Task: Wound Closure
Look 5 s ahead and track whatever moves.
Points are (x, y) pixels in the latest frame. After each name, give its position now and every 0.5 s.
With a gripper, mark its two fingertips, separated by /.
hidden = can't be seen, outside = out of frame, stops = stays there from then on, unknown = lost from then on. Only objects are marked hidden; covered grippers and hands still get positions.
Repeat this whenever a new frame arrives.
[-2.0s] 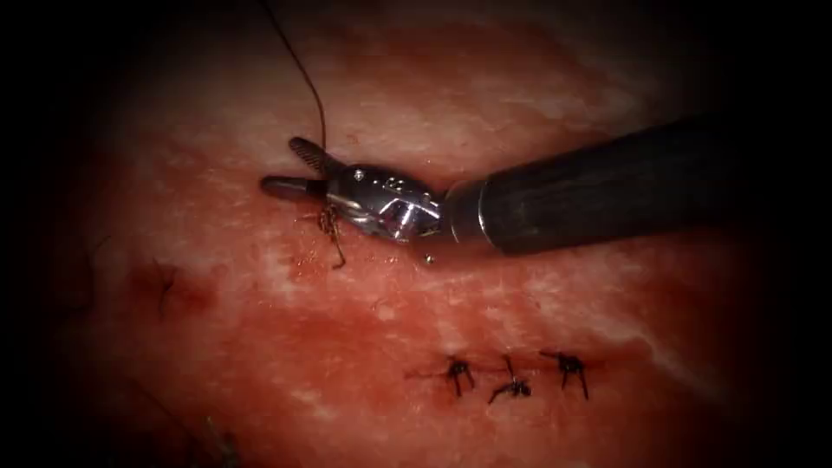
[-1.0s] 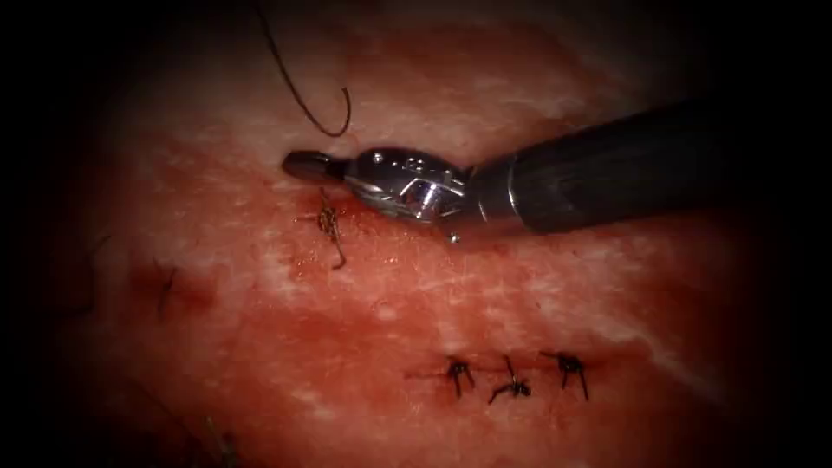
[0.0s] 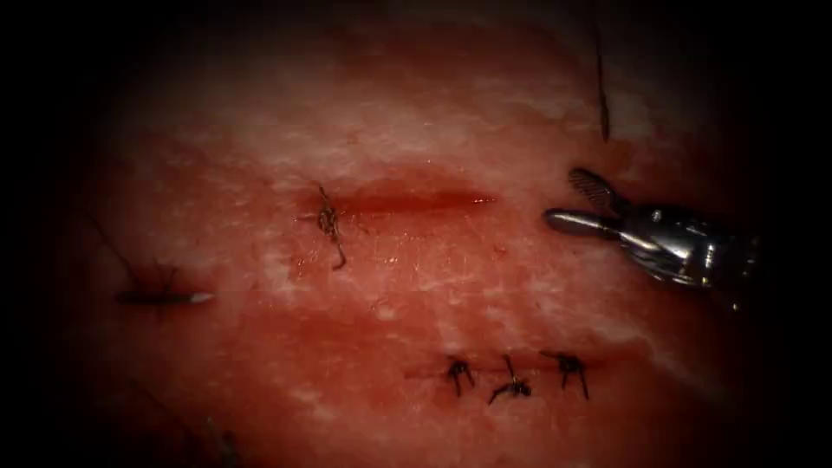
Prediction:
curved suture needle: (165, 298) (226, 329) stops
long suture thread: (602, 85) (627, 369) (630, 359) (644, 336) (649, 326) (653, 317) (667, 283) (678, 263) (678, 251) (673, 234) (671, 229)
short suture tail piece: (341, 261) (341, 261) (341, 261) (341, 262) (341, 263) (341, 264) (323, 258) (310, 246) (310, 239) stops
left gripper: outside (475, 21)/(482, 66) (372, 126)/(368, 212) (365, 222)/(360, 293) (358, 240)/(354, 284) (350, 258)/(348, 275) (328, 253)/(326, 265) (316, 240)/(313, 252) (316, 233)/(314, 246) (317, 230)/(315, 242) (316, 228)/(315, 239)
right gripper: (571, 173)/(545, 216) (541, 173)/(513, 219) (556, 167)/(528, 216) (519, 167)/(491, 218) (505, 170)/(478, 221) (492, 172)/(465, 224) (448, 176)/(429, 234) (375, 192)/(376, 256) (321, 197)/(325, 260) (278, 203)/(286, 264) (263, 200)/(271, 261)

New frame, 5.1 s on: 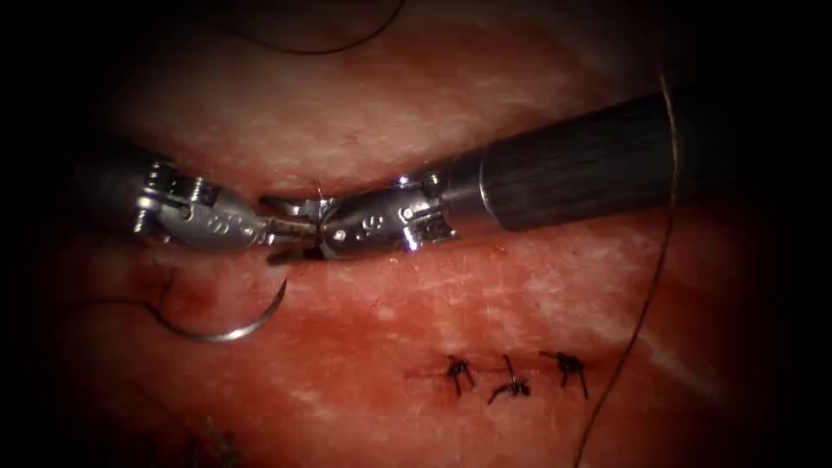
curved suture needle: (226, 329) (226, 329) (226, 329) (226, 329) (226, 329) (226, 329) (226, 329) (226, 329) (217, 313) (202, 287) (246, 244)
long suture thread: (671, 227) (676, 227) (677, 227) (684, 241) (684, 244) (684, 244) (683, 248) (682, 252) (680, 236) (679, 206) (654, 147)
short suture tail piece: (309, 233) (313, 234) (289, 230) (231, 212) (198, 189) (200, 182) stops
left gripper: (316, 227)/(315, 238) (321, 229)/(318, 241) (294, 225)/(293, 237) (237, 205)/(235, 218) (190, 139)/(195, 226) (171, 136)/(180, 211) (203, 189)/(217, 261) (246, 255)/(268, 328) (263, 286)/(281, 344) (261, 293)/(268, 325) (309, 277)/(306, 296)
right gripper: (260, 199)/(268, 260) (266, 221)/(269, 238) (282, 191)/(285, 254) (364, 182)/(360, 247) (368, 183)/(364, 248) (379, 182)/(372, 247) (391, 181)/(378, 246) (403, 179)/(384, 244) (407, 178)/(385, 243) (404, 179)/(382, 244) (417, 166)/(399, 229)

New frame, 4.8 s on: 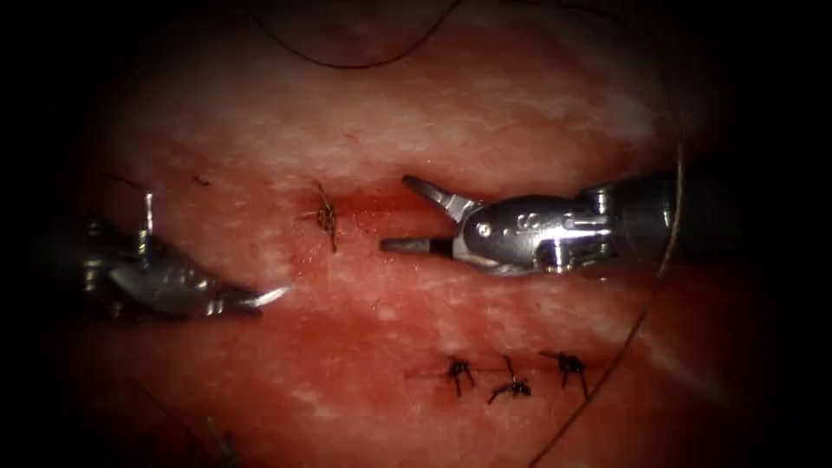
curved suture needle: (192, 272) (328, 202) (382, 202) (383, 216) (390, 204) (397, 192) (404, 179) (395, 186) (389, 181) (373, 174) (374, 177)
long suture thread: (679, 189) (618, 85) (520, 130) (507, 130) (444, 141) (381, 152) (318, 162) (257, 162) (247, 169) (243, 189) (246, 183)
left gripper: (260, 298)/(260, 313) (383, 247)/(376, 269) (426, 257)/(413, 277) (421, 273)/(407, 292) (410, 250)/(397, 289) (399, 228)/(387, 286) (387, 205)/(377, 283) (399, 212)/(389, 277) (407, 247)/(402, 273) (389, 239)/(386, 260) (385, 245)/(382, 264)
right gripper: (403, 179)/(381, 244) (438, 147)/(426, 205) (446, 142)/(452, 190) (389, 149)/(403, 189) (392, 144)/(401, 175) (396, 138)/(399, 161) (399, 133)/(397, 147) (389, 140)/(387, 153) (377, 139)/(376, 152) (380, 144)/(374, 172) (379, 142)/(369, 164)

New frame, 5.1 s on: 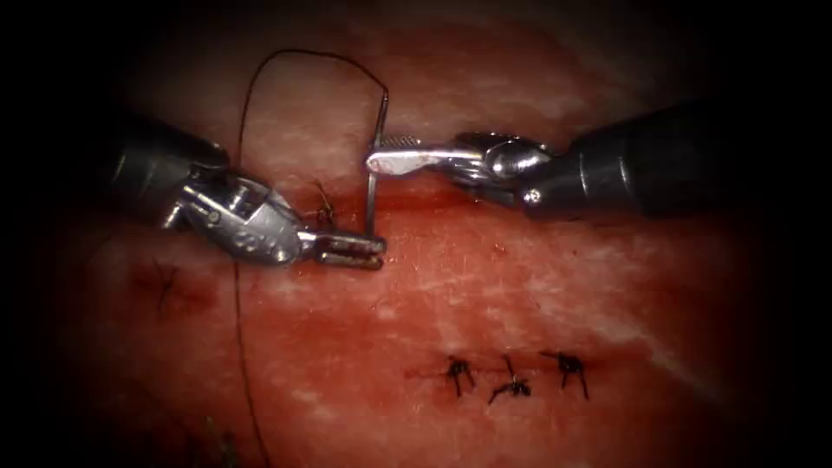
curved suture needle: (374, 178) (381, 181) (391, 186) (391, 164) (390, 141) (376, 138) (368, 143) (367, 150) (368, 160) (365, 194) (366, 227)
long suture thread: (247, 182) (251, 179) (234, 149) (231, 160) (229, 171) (221, 182) (216, 184) (218, 186) (225, 190) (239, 205) (260, 224)
left gripper: (385, 246)/(381, 265) (391, 251)/(387, 270) (381, 190)/(358, 315) (385, 213)/(371, 302) (390, 235)/(385, 289) (382, 241)/(381, 278) (380, 243)/(379, 280) (378, 244)/(377, 279) (375, 244)/(374, 279) (370, 243)/(369, 278) (366, 243)/(364, 276)
right gripper: (378, 142)/(368, 162) (354, 149)/(351, 166) (367, 153)/(364, 162) (369, 125)/(367, 139) (372, 96)/(369, 115) (358, 91)/(354, 113) (346, 97)/(343, 120) (343, 105)/(340, 127) (342, 119)/(340, 140) (338, 157)/(337, 177) (340, 192)/(338, 211)

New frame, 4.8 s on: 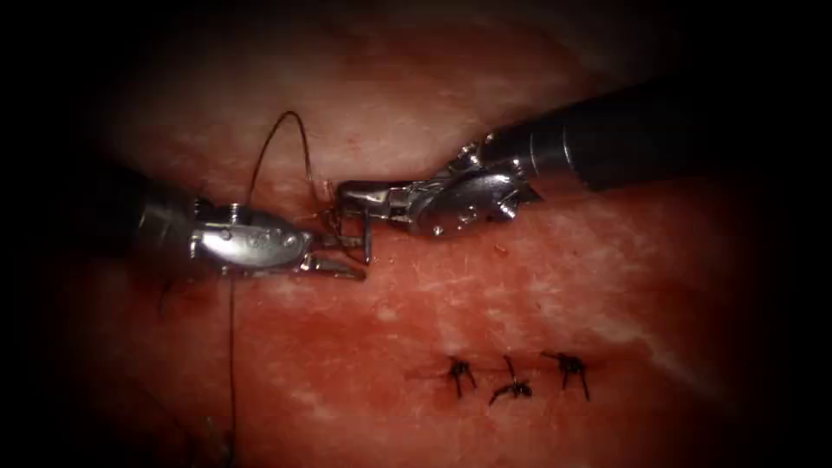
curved suture needle: (365, 225) (367, 231) (369, 237) (370, 243) (364, 259) (371, 258) (378, 249) (371, 243) (365, 235) (367, 230) (368, 227)
long suture thread: (254, 221) (269, 227) (284, 234) (299, 241) (299, 246) (299, 247) (304, 243) (302, 240) (299, 236) stops
left gripper: (367, 242)/(365, 276) (364, 246)/(363, 276) (361, 250)/(360, 276) (359, 254)/(358, 276) (354, 257)/(353, 272) stops
right gripper: (338, 189)/(337, 208) (342, 197)/(341, 217) (347, 205)/(345, 225) (351, 213)/(348, 234) (344, 230)/(342, 252) (353, 228)/(351, 251) (360, 219)/(357, 242) (352, 215)/(349, 239) (347, 209)/(343, 235) (350, 206)/(346, 231) (353, 204)/(348, 228)

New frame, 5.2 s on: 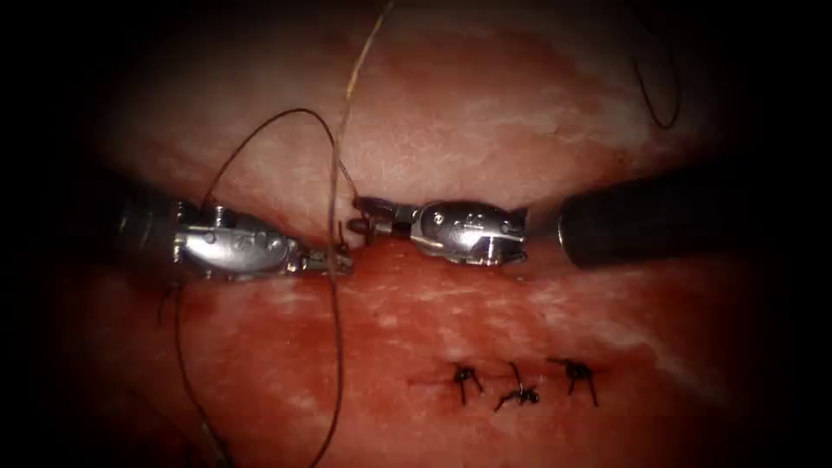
curved suture needle: (368, 226) (373, 230) (397, 216) (399, 202) (399, 192) (395, 188) (387, 184) (385, 181) (385, 178) (381, 203) (378, 239)
long suture thread: (299, 230) (306, 234) (377, 231) (377, 225) (368, 218) (363, 217) (329, 210) (317, 207) (309, 205) (296, 218) (312, 231)
left gripper: (352, 260)/(351, 272) (351, 260)/(350, 272) (358, 264)/(356, 274) (360, 265)/(359, 277) (371, 261)/(369, 273) (367, 262)/(366, 274) (368, 264)/(366, 276) (366, 264)/(365, 277) (368, 264)/(367, 277) (391, 256)/(390, 269) (387, 261)/(386, 273)
right gripper: (354, 202)/(348, 225) (354, 213)/(350, 234) (391, 202)/(386, 254) (402, 190)/(397, 247) (401, 165)/(390, 225) (399, 141)/(385, 201) (393, 143)/(378, 200) (381, 151)/(370, 183) (373, 153)/(367, 175) (364, 182)/(363, 202) (365, 212)/(364, 231)

